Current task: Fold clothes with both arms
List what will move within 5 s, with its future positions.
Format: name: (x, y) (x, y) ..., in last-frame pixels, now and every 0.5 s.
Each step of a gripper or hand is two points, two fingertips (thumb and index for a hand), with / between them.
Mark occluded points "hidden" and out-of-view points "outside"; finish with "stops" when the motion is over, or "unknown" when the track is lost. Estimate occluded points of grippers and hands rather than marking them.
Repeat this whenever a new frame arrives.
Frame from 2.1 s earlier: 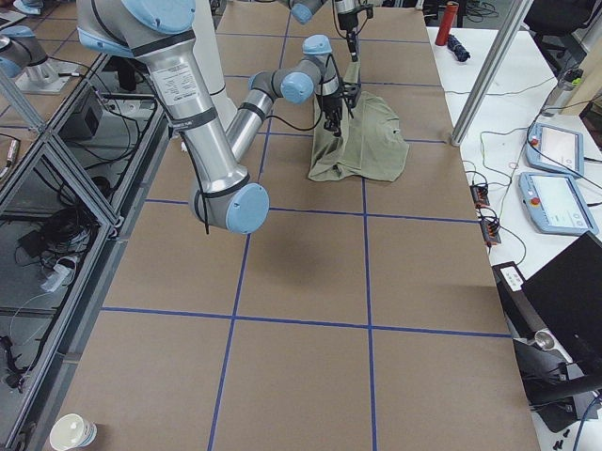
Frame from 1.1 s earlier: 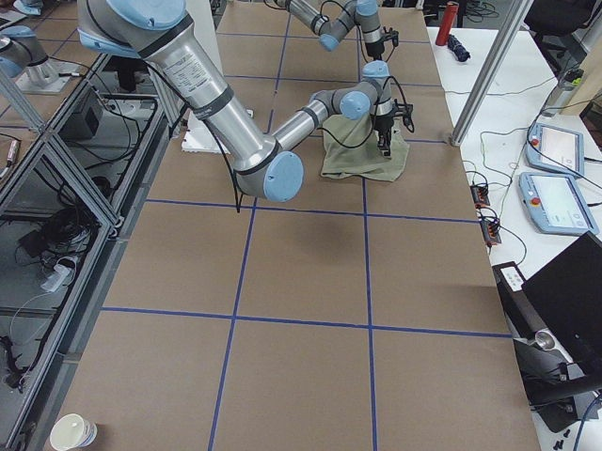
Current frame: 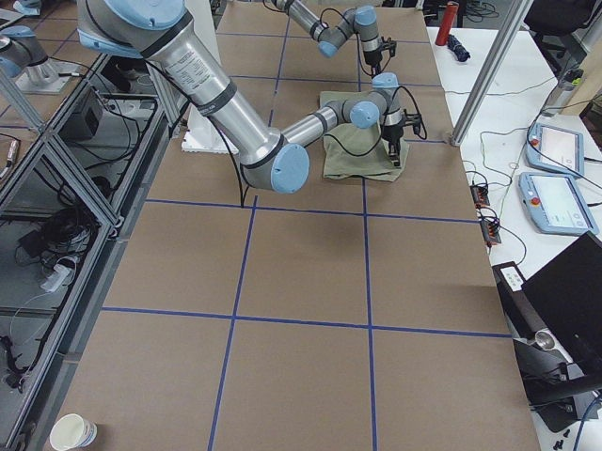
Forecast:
olive green shirt: (363, 135) (363, 135) (363, 135) (363, 135) (363, 135) (363, 135) (363, 135) (363, 135) (363, 135) (366, 130) (371, 118)
robot's left gripper: (378, 90)/(378, 90) (379, 88)/(378, 90) (374, 80)/(369, 87) (357, 71)/(353, 77) (335, 78)/(332, 83) (327, 89)/(325, 95) (326, 93)/(325, 97) (325, 95)/(324, 98) (324, 97)/(323, 99) (329, 93)/(329, 93) (362, 78)/(362, 78)
robot's right gripper: (397, 166)/(397, 166) (398, 166)/(397, 168) (406, 157)/(408, 170) (415, 169)/(422, 188) (419, 187)/(429, 207) (418, 194)/(429, 215) stops

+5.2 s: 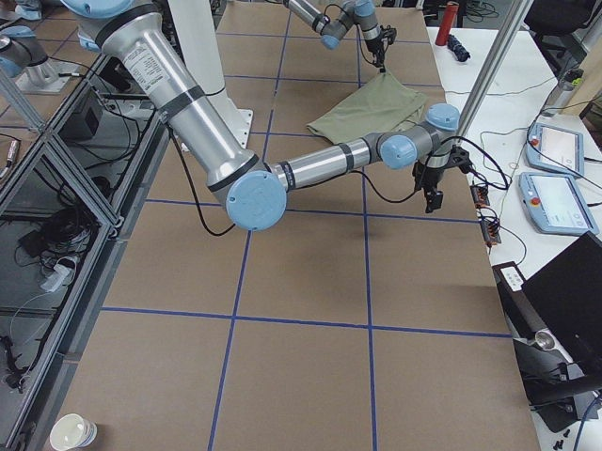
olive green shirt: (373, 113) (379, 111) (385, 109) (387, 109) (387, 109) (387, 109) (387, 109) (387, 109) (382, 112) (373, 116) (365, 121)
robot's left gripper: (381, 74)/(381, 74) (409, 67)/(409, 68) (410, 59)/(406, 66) (405, 54)/(400, 64) stops
robot's right gripper: (417, 192)/(428, 212) (416, 185)/(427, 205) (397, 144)/(396, 162) (373, 127)/(365, 141) (365, 132)/(358, 142) (364, 135)/(358, 144) (363, 137)/(358, 144) (361, 138)/(357, 145) (360, 141)/(359, 142) (356, 134)/(356, 134) (325, 132)/(324, 133)

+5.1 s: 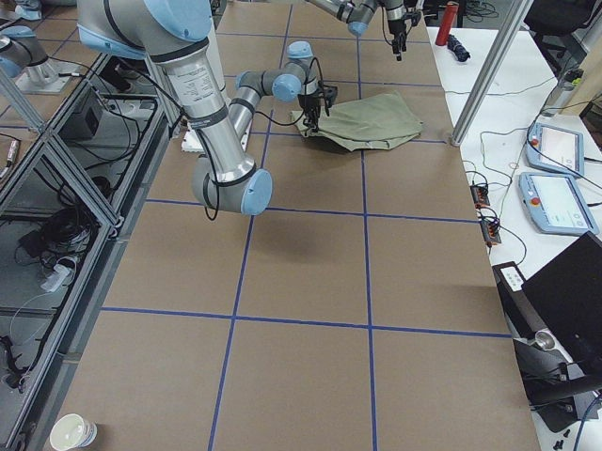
olive green shirt: (363, 122) (352, 127) (344, 130) (342, 131) stops
robot's right gripper: (318, 132)/(317, 132) (292, 132)/(291, 132) (289, 133)/(288, 136) (304, 131)/(304, 142) (309, 132)/(313, 142) (313, 140)/(316, 148) (314, 144)/(317, 150) (316, 149)/(317, 151) (314, 162)/(316, 164) (318, 149)/(322, 153) (316, 143)/(320, 148)

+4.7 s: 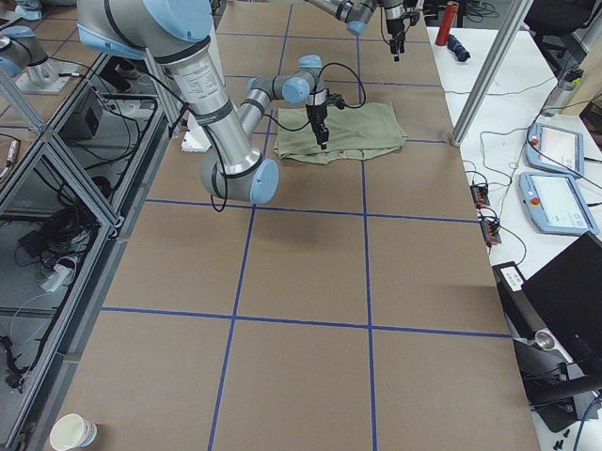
robot's right gripper: (320, 145)/(324, 150) (313, 144)/(317, 148) (313, 147)/(316, 150) (317, 153)/(317, 153) (312, 162)/(314, 165) (316, 149)/(324, 160) (312, 145)/(320, 155) (311, 150)/(318, 157) (316, 156)/(317, 157) (318, 157)/(318, 157) (314, 163)/(316, 165)

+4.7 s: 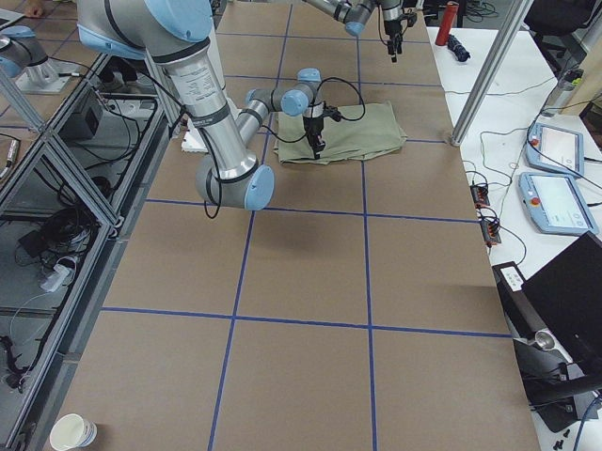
robot's right gripper: (317, 159)/(317, 159) (312, 162)/(317, 168) (319, 153)/(328, 163) (335, 142)/(343, 152) (339, 146)/(346, 157) (338, 150)/(347, 160) (343, 156)/(352, 165) (359, 167)/(368, 176) (369, 145)/(377, 154) (365, 136)/(372, 145) (362, 141)/(369, 151)

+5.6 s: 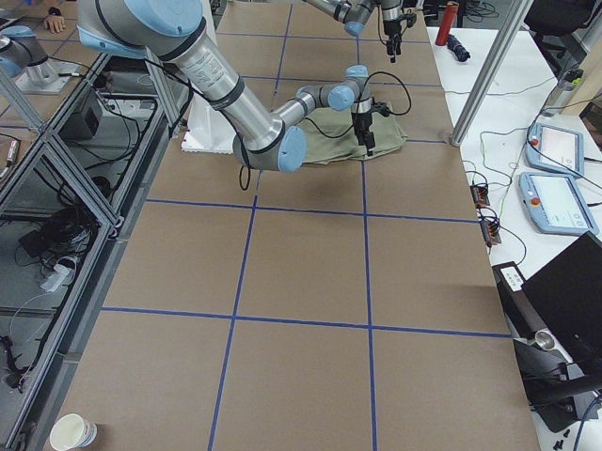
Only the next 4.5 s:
human hand on the right: (46, 26)/(52, 32) (46, 26)/(52, 32) (46, 26)/(52, 32) (46, 26)/(52, 32) (46, 26)/(52, 32) (46, 26)/(52, 32) (48, 34)/(54, 40) (59, 69)/(66, 78) (69, 104)/(79, 116) (78, 133)/(88, 148)
robot's right gripper: (362, 148)/(370, 156) (371, 156)/(380, 163) (381, 175)/(390, 183) (390, 156)/(398, 166) (391, 130)/(397, 141) (388, 131)/(393, 140) (389, 129)/(394, 135) (392, 128)/(395, 132) (390, 136)/(392, 140) (391, 140)/(393, 142)

